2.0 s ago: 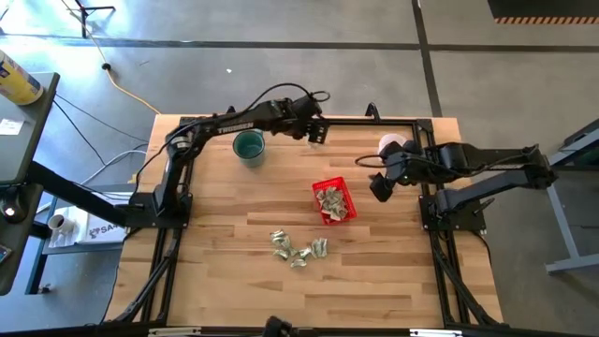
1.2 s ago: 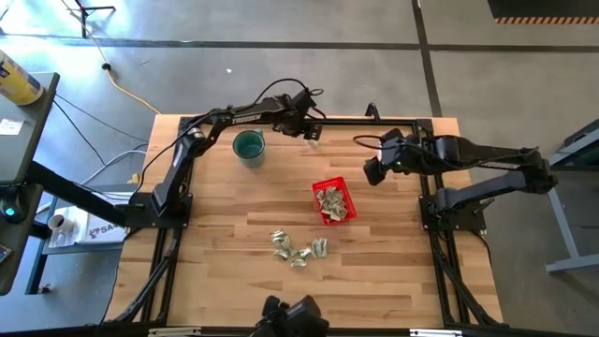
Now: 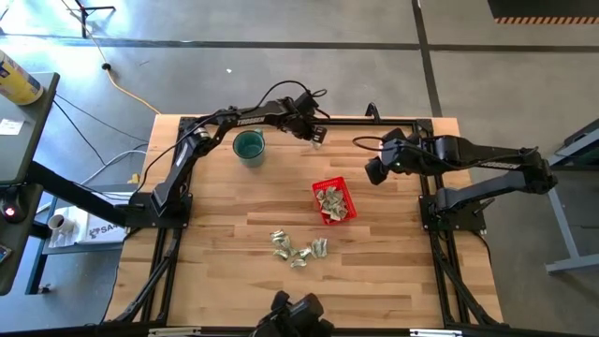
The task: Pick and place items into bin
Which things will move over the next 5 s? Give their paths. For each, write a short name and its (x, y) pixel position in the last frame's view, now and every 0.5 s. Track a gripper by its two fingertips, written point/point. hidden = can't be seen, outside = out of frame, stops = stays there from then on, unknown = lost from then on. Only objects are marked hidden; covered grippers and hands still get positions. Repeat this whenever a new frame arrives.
robot's left gripper: (311, 137)/(313, 138) (315, 143)/(316, 143) (336, 191)/(337, 192) (315, 187)/(326, 199) (285, 222)/(297, 233) (271, 228)/(279, 239) (273, 230)/(279, 243) (275, 218)/(283, 230) (273, 226)/(282, 237) (268, 228)/(276, 236) (287, 223)/(289, 224)
robot's right gripper: (370, 160)/(385, 151) (375, 161)/(390, 152) (377, 171)/(391, 159) (378, 188)/(388, 173) (371, 207)/(379, 192) (361, 222)/(368, 207) (358, 218)/(366, 205) (355, 210)/(364, 199) stops

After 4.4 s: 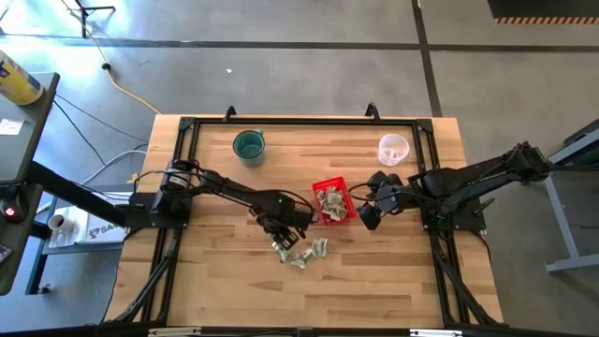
robot's left gripper: (269, 227)/(278, 237) (279, 228)/(280, 229) (332, 202)/(334, 204) (313, 205)/(323, 216) (277, 232)/(280, 247) (276, 228)/(282, 240) (275, 234)/(281, 246) (270, 228)/(273, 237) (292, 221)/(293, 223) (340, 200)/(341, 202) (327, 213)/(333, 222)
robot's right gripper: (356, 209)/(366, 197) (356, 209)/(366, 197) (368, 206)/(376, 193) (380, 202)/(390, 190) (370, 220)/(377, 205) (369, 225)/(376, 210) (368, 224)/(377, 211) (367, 223)/(376, 211) (367, 223)/(376, 211) (386, 231)/(395, 218) (386, 229)/(394, 215)

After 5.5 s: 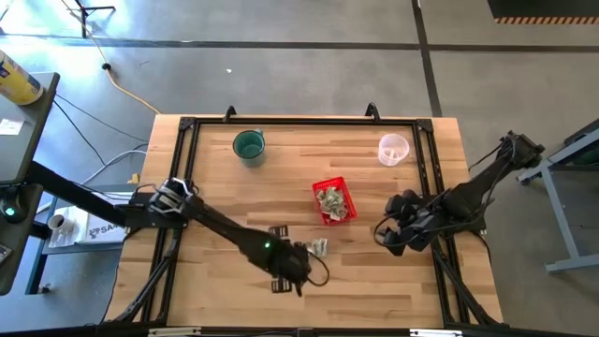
robot's left gripper: (288, 249)/(290, 263) (279, 263)/(291, 268) (274, 259)/(286, 262) (276, 247)/(278, 248) (298, 213)/(299, 214) (326, 193)/(331, 196) (305, 222)/(315, 234) (286, 251)/(293, 261) (283, 262)/(292, 270) stops
robot's right gripper: (377, 231)/(384, 216) (374, 241)/(382, 226) (373, 239)/(381, 223) (374, 236)/(382, 221) (385, 222)/(394, 207) (385, 221)/(394, 206) (381, 214)/(390, 200) (375, 212)/(385, 198) stops

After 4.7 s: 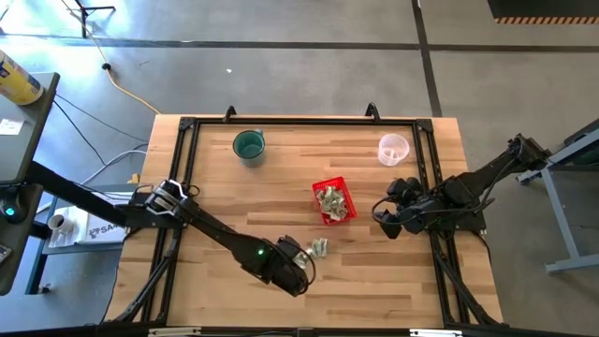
robot's left gripper: (283, 263)/(292, 271) (284, 262)/(292, 270) (284, 262)/(292, 270) (284, 261)/(293, 270) (295, 249)/(301, 259) (289, 249)/(293, 260) (290, 246)/(292, 257) (289, 250)/(290, 252) (301, 235)/(302, 236) (333, 207)/(333, 208) (330, 191)/(341, 198)
robot's right gripper: (374, 214)/(384, 200) (374, 213)/(384, 200) (374, 213)/(384, 200) (374, 213)/(384, 200) (374, 214)/(384, 200) (374, 215)/(383, 201) (372, 220)/(381, 206) (368, 221)/(377, 206) (369, 211)/(377, 196) (375, 203)/(382, 189) (377, 202)/(384, 188)

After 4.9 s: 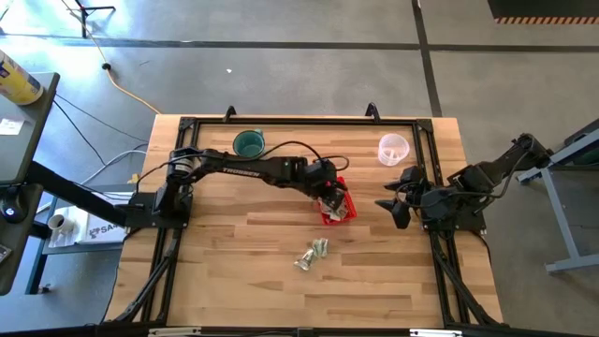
robot's left gripper: (328, 190)/(337, 196) (322, 226)/(331, 238) (314, 253)/(323, 263) (312, 260)/(321, 269) (299, 263)/(309, 273) (303, 255)/(306, 269) (303, 257)/(303, 270) (290, 261)/(290, 263) (323, 229)/(323, 231) (337, 193)/(339, 199) (317, 215)/(321, 229)
robot's right gripper: (376, 202)/(384, 188) (377, 203)/(384, 189) (374, 213)/(381, 199) (368, 230)/(376, 215) (369, 233)/(376, 217) (370, 234)/(377, 218) (370, 233)/(378, 218) (370, 230)/(378, 214) (372, 222)/(380, 207) (376, 217)/(384, 203) (377, 216)/(385, 202)

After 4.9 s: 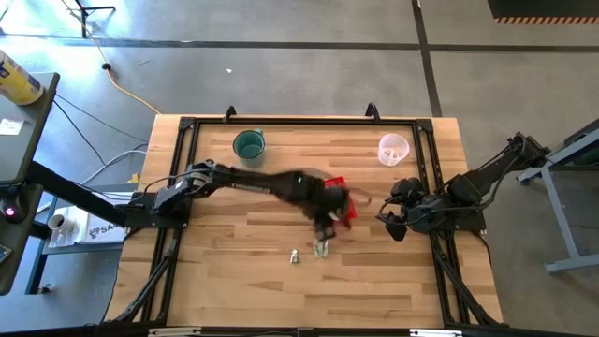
robot's left gripper: (323, 209)/(328, 223) (291, 241)/(296, 253) (303, 257)/(309, 269) (297, 255)/(304, 267) (283, 257)/(290, 266) (281, 251)/(287, 260) (288, 245)/(297, 251) (289, 249)/(298, 255) (298, 255)/(303, 265) (302, 260)/(299, 273) (299, 262)/(297, 271)

